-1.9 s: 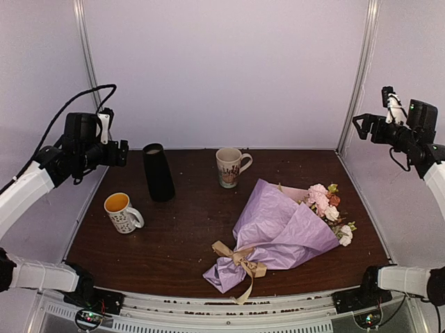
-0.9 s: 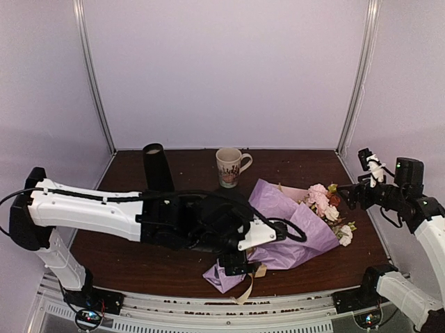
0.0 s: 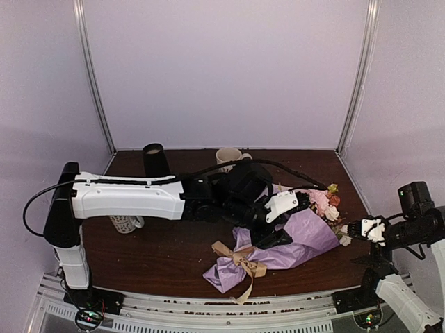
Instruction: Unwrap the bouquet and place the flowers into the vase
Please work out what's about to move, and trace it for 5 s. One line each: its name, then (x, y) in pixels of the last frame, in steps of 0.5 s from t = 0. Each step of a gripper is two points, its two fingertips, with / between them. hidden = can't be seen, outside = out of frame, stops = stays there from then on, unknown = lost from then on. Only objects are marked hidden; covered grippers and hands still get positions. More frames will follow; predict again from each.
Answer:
flower bouquet in purple paper: (285, 230) (282, 230) (280, 231) (275, 223) (273, 220) (273, 218) (272, 217) (271, 215) stops
tan ribbon bow: (241, 264) (241, 263) (244, 265) (259, 265) (266, 264) (272, 262) (277, 260) (281, 259) (278, 258) (274, 258) (271, 258)
robot's left gripper: (286, 223)/(291, 242) (283, 206)/(283, 206) (272, 206)/(277, 209) (225, 208)/(237, 217) (229, 222)/(239, 229) (230, 223)/(240, 232) (219, 215)/(230, 227) (229, 221)/(239, 234) (215, 214)/(226, 226) (229, 230)/(237, 243) (256, 245)/(263, 259)
robot's right gripper: (351, 261)/(353, 234) (330, 254)/(329, 238) (317, 237)/(320, 224) (308, 210)/(312, 198) (294, 200)/(299, 188) (275, 192)/(280, 181) (323, 177)/(335, 161) (322, 262)/(320, 246) (282, 271)/(274, 256) (301, 254)/(296, 236) (304, 246)/(304, 232)

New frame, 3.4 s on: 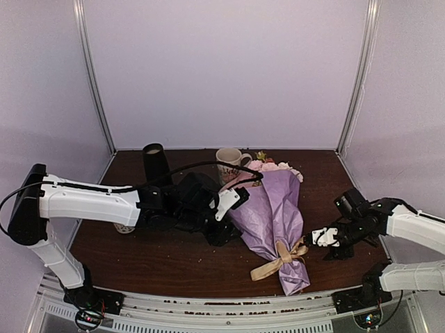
flower bouquet in purple paper: (271, 215) (270, 214) (270, 214) (269, 213) (268, 212) (267, 212) (267, 211) (266, 211) stops
tan ribbon bow: (282, 259) (278, 258) (275, 258) (271, 258) (268, 257) (264, 257) (261, 257) (258, 257) (254, 256) (251, 256) (247, 256)
robot's left gripper: (231, 221)/(241, 234) (216, 216)/(227, 228) (223, 225)/(232, 237) (254, 244)/(262, 259) (255, 253)/(264, 264) (252, 257)/(264, 266) (254, 239)/(265, 245) (259, 243)/(262, 245) (259, 238)/(259, 238) (255, 216)/(255, 216) (237, 243)/(237, 243)
robot's right gripper: (324, 259)/(323, 242) (289, 272)/(281, 258) (298, 260)/(291, 242) (304, 248)/(305, 233) (302, 243)/(303, 229) (302, 242)/(303, 228) (302, 243)/(303, 229) (302, 243)/(302, 229) (302, 242)/(302, 228) (301, 244)/(302, 231) (285, 267)/(281, 254)

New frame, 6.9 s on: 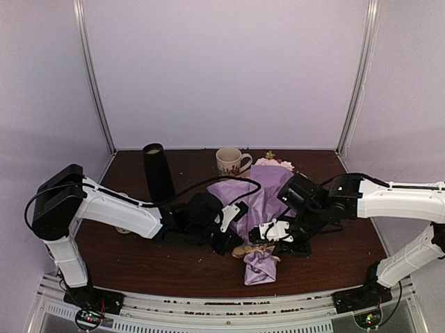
flower bouquet in purple paper: (260, 209) (264, 211) (267, 214) (268, 215) (268, 214) stops
tan ribbon bow: (254, 251) (257, 257) (260, 258) stops
robot's left gripper: (239, 240)/(242, 242) (233, 226)/(244, 236) (258, 216)/(268, 225) (258, 224)/(258, 224) (255, 224)/(255, 224) stops
robot's right gripper: (274, 254)/(274, 254) (279, 260)/(278, 259) (284, 256)/(284, 256) (289, 243)/(289, 243) (298, 252)/(297, 244) (286, 256)/(282, 243) (285, 265)/(285, 264) (285, 242)/(285, 242) (293, 258)/(287, 244) (259, 259)/(257, 242) (256, 262)/(256, 246)

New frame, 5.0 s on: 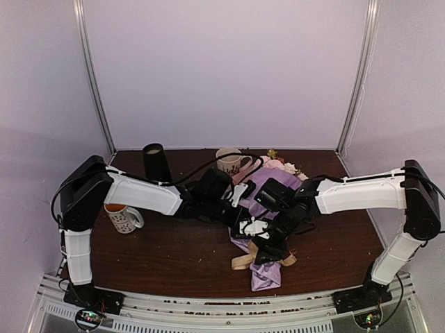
flower bouquet in purple paper: (266, 212) (266, 212) (264, 209) (265, 209) (264, 209) (263, 208) (264, 206) (268, 203) (269, 204) (264, 209) (264, 209)
tan ribbon bow: (262, 256) (262, 256) (257, 248) (256, 252) (257, 256) (259, 260) (262, 254) (266, 238) (268, 239) (269, 255) (270, 255)
robot's left gripper: (253, 222)/(253, 222) (253, 222)/(253, 222) (254, 220)/(254, 220) (256, 218)/(256, 218) (254, 219)/(256, 220) (239, 212)/(245, 219) (241, 222)/(252, 234) (258, 223)/(259, 223) (256, 216)/(261, 219) (241, 228)/(247, 241) (259, 248)/(264, 262)
robot's right gripper: (257, 263)/(256, 246) (251, 254)/(251, 254) (247, 245)/(247, 245) (251, 254)/(251, 254) (279, 275)/(274, 265) (277, 252)/(276, 238) (276, 239)/(276, 239) (275, 229)/(275, 229) (277, 221)/(277, 221) (283, 244)/(283, 240) (283, 242)/(285, 233)

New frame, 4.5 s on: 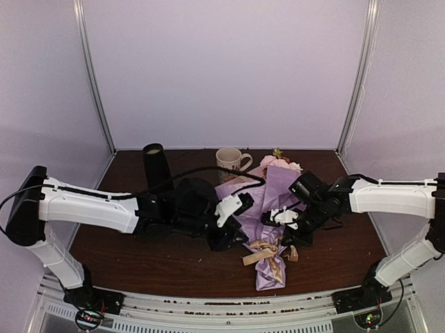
flower bouquet in purple paper: (264, 209) (264, 209) (264, 209) (268, 207) (276, 201) (279, 206) (281, 212) stops
tan ribbon bow: (269, 255) (270, 255) (270, 255) (275, 248) (299, 228) (303, 240) (305, 251) stops
robot's left gripper: (241, 228)/(247, 241) (259, 248)/(264, 262) (244, 255)/(248, 268) (251, 256)/(251, 256) (311, 217)/(312, 217) (287, 238)/(290, 255) (275, 207)/(283, 217) (285, 212)/(292, 219) (279, 214)/(287, 221) stops
robot's right gripper: (283, 244)/(283, 240) (283, 242)/(285, 233) (283, 239)/(285, 229) (286, 233)/(288, 223) (312, 211)/(317, 199) (326, 218)/(329, 207) (323, 273)/(318, 254) (305, 270)/(303, 256) (299, 261)/(298, 246) (301, 257)/(301, 246) (303, 259)/(303, 249)

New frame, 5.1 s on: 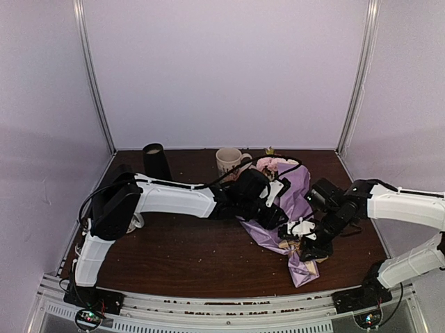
flower bouquet in purple paper: (280, 210) (280, 210) (281, 210) (281, 209) (281, 209) (279, 209) (272, 208) (266, 206) stops
tan ribbon bow: (302, 251) (302, 251) (302, 251) (302, 250) (302, 250) (298, 249) (287, 247) (279, 245) (279, 244) (279, 245) (277, 250)
robot's left gripper: (279, 214)/(286, 220) (279, 214)/(286, 219) (278, 213)/(286, 219) (279, 214)/(286, 219) (279, 212)/(284, 215) (277, 211)/(283, 214) (244, 212)/(252, 222) (258, 222)/(265, 238) (265, 225)/(270, 239) (273, 236)/(275, 242) (263, 247)/(263, 247)
robot's right gripper: (301, 260)/(301, 249) (299, 259)/(299, 252) (302, 256)/(303, 247) (302, 254)/(302, 254) (306, 259)/(306, 259) (306, 260)/(306, 260) (286, 248)/(286, 248) (275, 242)/(275, 242) (274, 237)/(274, 237) (272, 238)/(272, 237) (282, 233)/(283, 228)

